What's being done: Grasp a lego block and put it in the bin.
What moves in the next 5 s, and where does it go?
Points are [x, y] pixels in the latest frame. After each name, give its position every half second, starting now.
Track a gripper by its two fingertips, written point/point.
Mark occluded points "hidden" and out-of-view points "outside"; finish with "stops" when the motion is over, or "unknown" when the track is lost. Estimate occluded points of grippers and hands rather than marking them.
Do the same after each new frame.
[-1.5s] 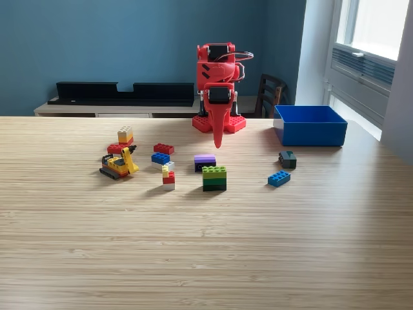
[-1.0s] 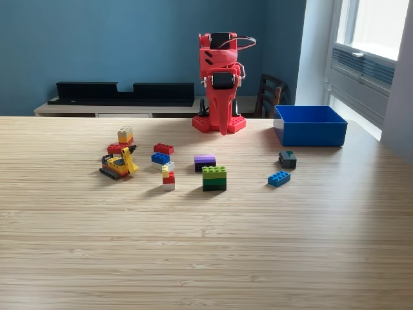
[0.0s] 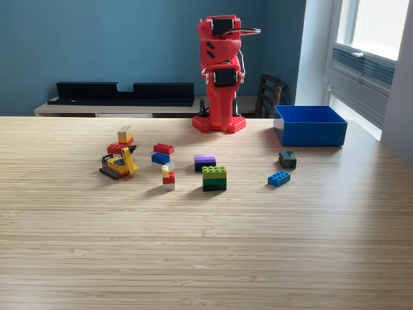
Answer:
light blue lego brick: [279, 179] [279, 179] [279, 179] [279, 179] [279, 179] [279, 179] [280, 180] [274, 174] [306, 123] hidden hidden
gripper: [226, 131]/[226, 131] [231, 131]/[235, 133] [237, 130]/[248, 132] [249, 143]/[266, 148] [263, 163]/[282, 170] [277, 180]/[296, 189] [282, 184]/[286, 186] [276, 177]/[280, 180] [302, 127]/[307, 128] [318, 102]/[324, 102] [314, 102]/[320, 102]

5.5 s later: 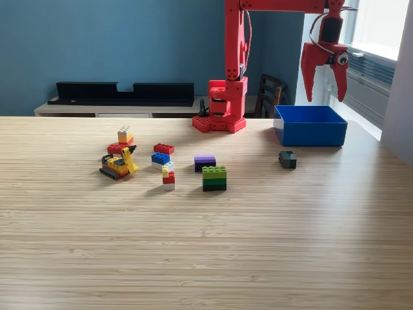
gripper: [313, 103]/[335, 104] [285, 120]/[285, 120] [224, 125]/[224, 125] [224, 126]/[224, 126] [197, 133]/[197, 133] [170, 131]/[170, 131] [112, 118]/[112, 118] [114, 125]/[94, 122] [119, 149]/[92, 154] [118, 164]/[95, 171] [119, 166]/[111, 168]

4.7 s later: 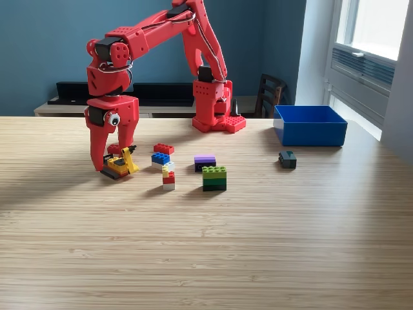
yellow lego excavator: [119, 164] [123, 162] [129, 153] [179, 125] [249, 103] [300, 97] [294, 118] [291, 119] stops
gripper: [120, 166]/[102, 172] [119, 165]/[114, 167] [124, 163]/[119, 165] [148, 126]/[143, 127] [266, 112]/[268, 114] [298, 101]/[304, 102] [299, 100]/[317, 102] [294, 104]/[295, 104] [214, 115]/[214, 115] [200, 118]/[200, 118] [196, 125]/[196, 125]

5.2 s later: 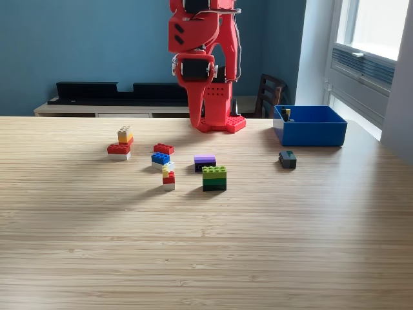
blue and white lego stack: [162, 161] [162, 161] [162, 161] [162, 161] [162, 161] [162, 162] [162, 163] [163, 163] [177, 141] [244, 119] [294, 104]
gripper: [196, 130]/[196, 130] [201, 134]/[201, 134] [176, 136]/[176, 136] [153, 138]/[151, 138] [154, 141]/[132, 144] [163, 161]/[144, 171] [157, 169]/[144, 174] [164, 170]/[160, 172] [167, 151]/[164, 153] [249, 124]/[251, 126] [293, 108]/[298, 110]

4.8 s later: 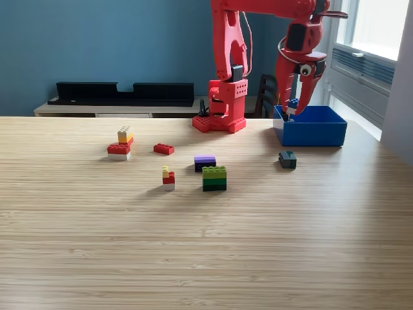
blue and white lego stack: [292, 107] [297, 100] hidden hidden hidden hidden hidden hidden hidden hidden hidden
gripper: [288, 113]/[293, 115] [294, 105]/[299, 106] [294, 106]/[303, 107] [259, 118]/[259, 118] [202, 119]/[202, 119] [191, 125]/[191, 125] [170, 128]/[170, 128] [181, 139]/[181, 139] [167, 128]/[165, 128] [174, 138]/[162, 143] [169, 144]/[157, 148]

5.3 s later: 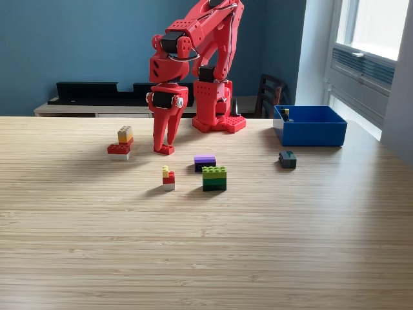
red lego brick: [164, 149] [164, 149] [165, 149] [168, 135] [228, 118] [288, 102] [296, 96] hidden hidden hidden hidden
gripper: [167, 147]/[157, 151] [168, 149]/[160, 152] [167, 152]/[163, 154] [171, 139]/[167, 141] [235, 120]/[237, 122] [285, 105]/[290, 106] [295, 98]/[308, 100] [293, 100]/[294, 100] [232, 118]/[232, 118] [216, 126]/[216, 126] [203, 127]/[203, 127]

